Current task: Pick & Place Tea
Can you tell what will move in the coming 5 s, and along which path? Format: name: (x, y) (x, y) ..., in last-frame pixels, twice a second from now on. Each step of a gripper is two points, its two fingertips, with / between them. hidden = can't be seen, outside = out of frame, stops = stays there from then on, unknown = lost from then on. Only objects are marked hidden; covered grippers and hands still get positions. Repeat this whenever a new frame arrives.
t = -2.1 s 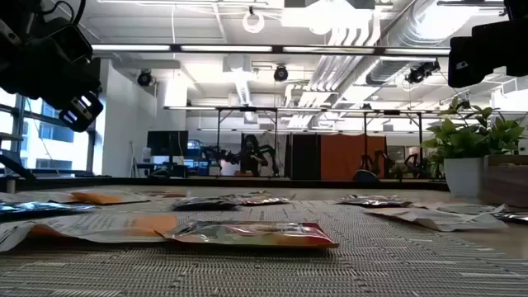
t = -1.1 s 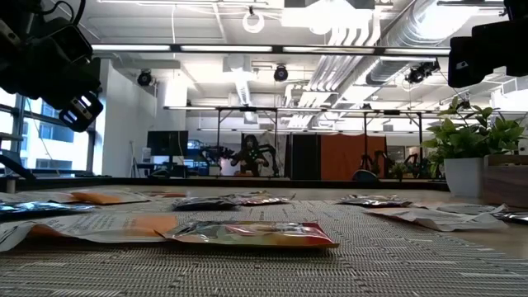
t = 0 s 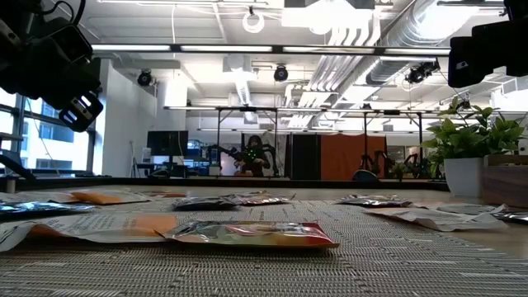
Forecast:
robot's left gripper: (96, 86)/(96, 86) (96, 86)/(96, 86) (96, 86)/(96, 86) (129, 90)/(129, 90) (139, 100)/(139, 100) (140, 93)/(140, 93) (144, 76)/(143, 66) (144, 45)/(142, 32) (158, 56)/(163, 49) (163, 71)/(168, 63) (163, 71)/(168, 64)
robot's right gripper: (476, 31)/(455, 41) (476, 31)/(455, 41) (476, 31)/(455, 41) (476, 31)/(455, 41) (463, 35)/(446, 43) (436, 30)/(427, 37) (434, 2)/(430, 9) outside/(425, 1) (356, 51)/(356, 56) (357, 155)/(362, 157) (378, 192)/(386, 193)

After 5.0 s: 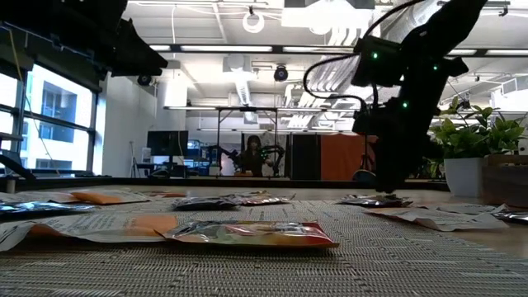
yellow and red tea packet: (369, 199) (375, 198) (372, 196) (349, 197) (349, 197) (349, 197) (349, 197) (348, 197) (345, 195) (354, 180) (399, 125)
robot's right gripper: (378, 192)/(386, 193) (389, 198)/(397, 199) (384, 197)/(385, 197) (352, 162)/(352, 162) (359, 185)/(359, 184) (345, 181)/(345, 178) (357, 189)/(356, 189) (366, 195)/(364, 194) (372, 208)/(371, 204) (373, 203)/(373, 203) (454, 104)/(453, 104)

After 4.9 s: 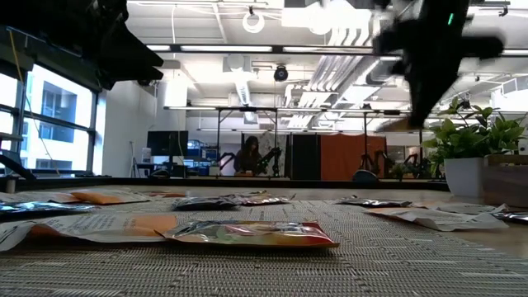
robot's left gripper: (163, 75)/(163, 63) (159, 82)/(156, 70) (159, 82)/(157, 70) (159, 81)/(157, 70) (161, 82)/(161, 72) (158, 88)/(160, 75) (123, 171)/(135, 165) (126, 191)/(142, 184) (129, 196)/(144, 190) (138, 195)/(139, 195) (161, 181)/(161, 181)
robot's right gripper: (420, 120)/(420, 120) outside outside outside outside (384, 92)/(382, 96) (310, 84)/(311, 91) (286, 85)/(288, 91) (285, 94)/(286, 100) stops

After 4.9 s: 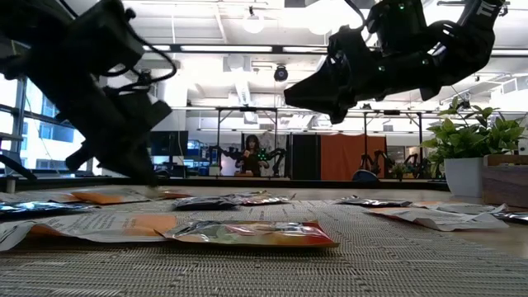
yellow and red tea packet: (167, 194) (166, 195) (172, 194) (175, 188) (186, 181) (182, 181) (178, 181) (199, 175) (321, 147) (444, 139) (521, 142)
yellow and red tea packet: (262, 200) (262, 200) (262, 200) (262, 200) (262, 200) (262, 200) (262, 200) (268, 199) (295, 198) (317, 197) (317, 197)
robot's left gripper: (158, 182)/(158, 182) (157, 187)/(157, 187) (161, 182)/(161, 182) (170, 172)/(170, 172) (183, 160)/(183, 160) (185, 158)/(185, 158) (183, 160)/(183, 159) (184, 155)/(190, 150) (185, 146)/(192, 141) (185, 149)/(190, 143) (181, 154)/(185, 147)
robot's right gripper: (285, 94)/(286, 100) (274, 105)/(275, 112) (219, 162)/(223, 166) (211, 168)/(214, 174) (212, 170)/(215, 177) (214, 173)/(214, 174) (212, 174)/(212, 174) (225, 164)/(225, 164) (335, 84)/(335, 84) (460, 120)/(460, 120) outside

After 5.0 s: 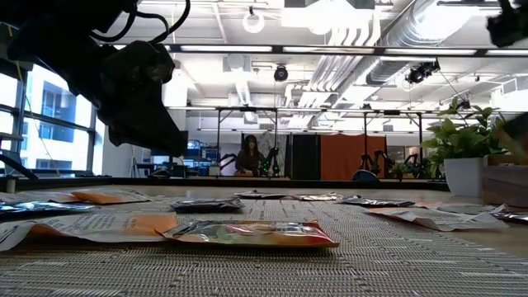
yellow and red tea packet: (521, 142) (508, 148) (509, 149) (510, 149) (509, 150) (507, 150) (507, 150) (508, 150) (506, 158) (507, 157) (514, 159)
robot's right gripper: outside outside outside outside (515, 131)/(515, 130) (497, 127)/(497, 126) (488, 121)/(489, 120) (499, 131)/(499, 131) (502, 142)/(501, 142) (510, 135)/(510, 135) (512, 147)/(513, 147)

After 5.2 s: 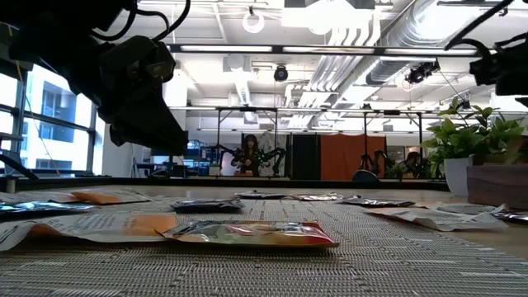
yellow and red tea packet: (521, 161) (511, 171) stops
yellow and red tea packet: (317, 197) (317, 197) (317, 197) (317, 197) (317, 197) (316, 195) (311, 195) (321, 196) (328, 172) (335, 147) (393, 106)
dark foil tea packet: (377, 203) (377, 203) (377, 203) (377, 203) (377, 203) (377, 203) (377, 203) (377, 203) (383, 203) (388, 204) (389, 204)
robot's left gripper: (183, 152)/(187, 144) (184, 151)/(190, 141) (203, 127)/(209, 115) stops
robot's right gripper: outside outside (353, 106)/(360, 108) (318, 185)/(326, 186) (326, 195)/(334, 195) (325, 200)/(332, 199) (324, 202)/(325, 202) (324, 157)/(328, 158) (325, 211)/(331, 208) (335, 165)/(335, 165) (503, 124)/(503, 124)

